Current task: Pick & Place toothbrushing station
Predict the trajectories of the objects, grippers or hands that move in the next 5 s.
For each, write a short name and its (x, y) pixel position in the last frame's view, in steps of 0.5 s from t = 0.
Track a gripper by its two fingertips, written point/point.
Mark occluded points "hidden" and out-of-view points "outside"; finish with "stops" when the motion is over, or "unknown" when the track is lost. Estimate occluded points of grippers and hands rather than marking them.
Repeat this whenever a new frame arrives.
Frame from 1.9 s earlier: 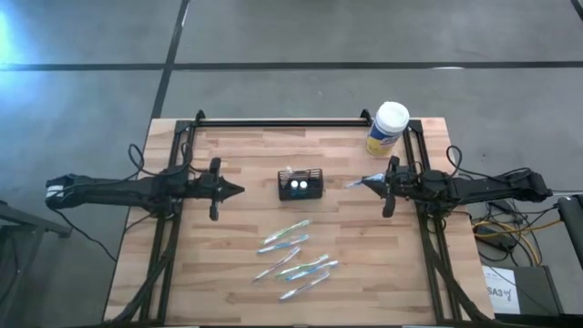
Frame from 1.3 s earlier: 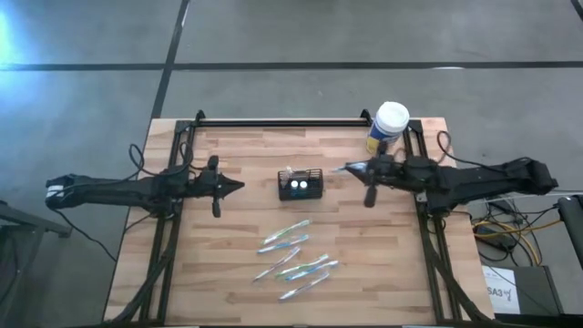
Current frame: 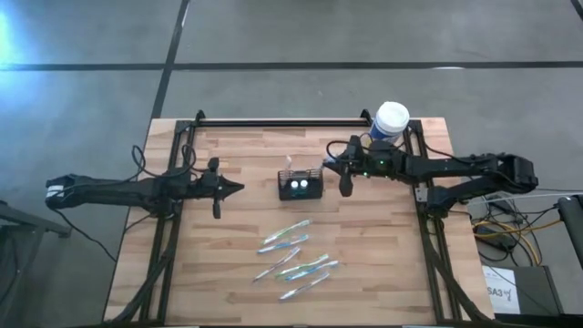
robot's left gripper: (243, 185)/(244, 186) (243, 185)/(244, 186) (244, 185)/(244, 186) (243, 187)/(243, 188) (243, 188)/(243, 188) (256, 201)/(256, 201) (283, 214)/(283, 217) (297, 227)/(299, 237) (300, 222)/(303, 231) (298, 218)/(301, 227) (295, 217)/(299, 226)
robot's right gripper: (323, 163)/(323, 163) (315, 170)/(315, 170) (311, 173)/(311, 172) (312, 170)/(315, 163) (332, 172)/(332, 166) (354, 178)/(354, 178) stops

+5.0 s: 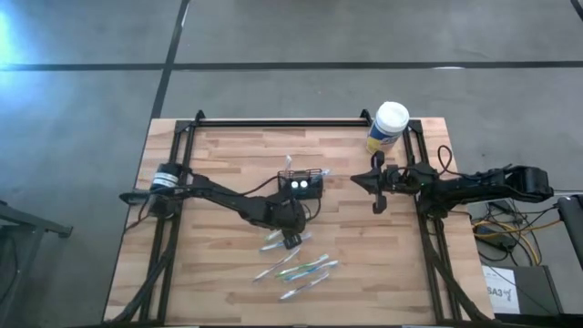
green wrapped toothbrush: (286, 230) (286, 230) (291, 225) (266, 210) (240, 194) (227, 193) (223, 187) (231, 179) (254, 179) (277, 179) (293, 179)
robot's left gripper: (295, 217)/(299, 226) (297, 221)/(298, 224) (298, 222)/(299, 223) (276, 206)/(276, 208) (245, 192)/(245, 193) (233, 194)/(233, 195) (227, 187)/(227, 188) (240, 178)/(240, 179) (272, 175)/(272, 176) (289, 176)/(289, 177) (294, 174)/(294, 175)

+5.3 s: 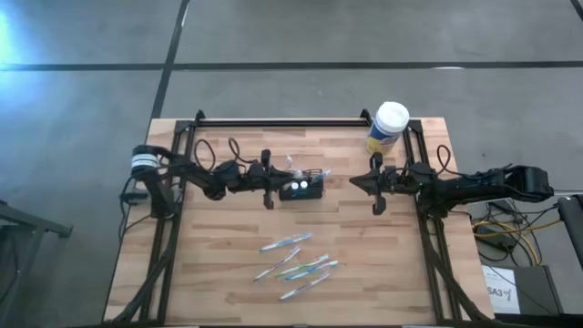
robot's left gripper: (296, 175)/(296, 175) (297, 177)/(297, 178) (297, 175)/(297, 179) (297, 175)/(297, 180) (291, 175)/(292, 183) (261, 173)/(262, 185) (242, 181)/(242, 181) (241, 183)/(241, 183) (243, 192)/(243, 192) (250, 210)/(250, 210) (271, 222)/(271, 223)
robot's right gripper: (349, 180)/(349, 180) (349, 180)/(349, 180) (349, 180)/(349, 180) (349, 180)/(349, 180) (349, 180)/(349, 180) (349, 180)/(349, 180) (349, 180)/(349, 180) (348, 183)/(348, 183) (344, 190)/(344, 190) stops

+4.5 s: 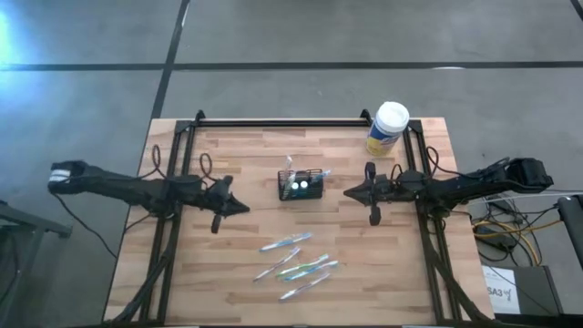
blue wrapped toothbrush: (286, 242) (286, 242) hidden hidden hidden (292, 230) (260, 209) (240, 198) (266, 205) (292, 207) (303, 204)
robot's left gripper: (250, 210)/(250, 210) (271, 222)/(271, 223) (284, 239)/(286, 251) (284, 238)/(285, 250) (285, 241)/(285, 243) (288, 228)/(288, 229) (257, 213)/(257, 214) (241, 202)/(241, 203) (266, 208)/(266, 209) (289, 207)/(289, 208) (301, 204)/(301, 205)
robot's right gripper: (343, 193)/(343, 193) (343, 193)/(343, 193) (343, 195)/(343, 195) (343, 194)/(343, 194) (343, 194)/(343, 194) (343, 194)/(343, 194) (344, 195)/(344, 195) (345, 199)/(345, 199) (334, 204)/(334, 204) (316, 212)/(313, 202) (307, 220)/(303, 208)

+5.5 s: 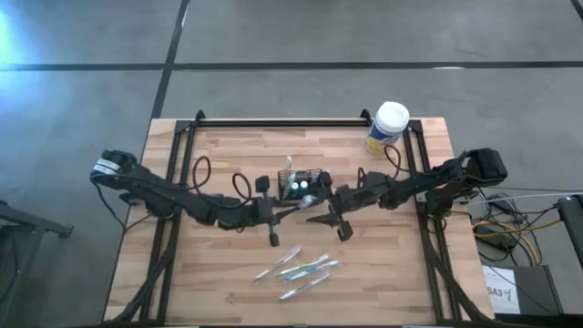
blue wrapped toothbrush: (302, 204) (304, 212) (307, 210) (307, 207) (326, 200) (358, 188) (368, 184) (371, 180) (354, 179) (326, 181) (323, 179)
robot's left gripper: (300, 205)/(300, 206) (301, 212)/(301, 213) (304, 211)/(304, 213) (304, 211)/(304, 214) (286, 209)/(286, 221) (262, 215)/(262, 216) (251, 209)/(251, 210) stops
robot's right gripper: (307, 218)/(303, 208) (306, 218)/(302, 207) (305, 217)/(302, 209) (304, 213)/(303, 213) (324, 204)/(324, 203) (363, 190)/(363, 189) (380, 186)/(380, 186) (374, 179)/(374, 179) (353, 179)/(353, 179) (325, 182)/(325, 182) (319, 178)/(319, 178)

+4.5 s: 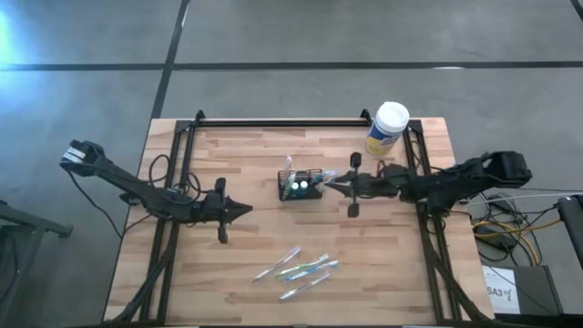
blue wrapped toothbrush: (326, 181) (323, 179) (320, 179) (316, 179) stops
robot's left gripper: (252, 207)/(252, 209) (254, 209)/(254, 210) (253, 209)/(254, 210) (254, 209)/(254, 210) (254, 209)/(254, 210) (254, 210)/(254, 211) (253, 210)/(253, 211) (253, 211)/(253, 212) (253, 213)/(253, 214) (253, 214)/(253, 215) (254, 220)/(254, 220)
robot's right gripper: (325, 182)/(325, 182) (319, 178)/(319, 178) (322, 178)/(322, 178) (317, 182)/(317, 182) (313, 184)/(313, 184) (313, 186)/(315, 179) (328, 181)/(330, 171) (358, 188)/(358, 187) (357, 191)/(357, 191) (367, 190)/(367, 190) (376, 190)/(376, 190)

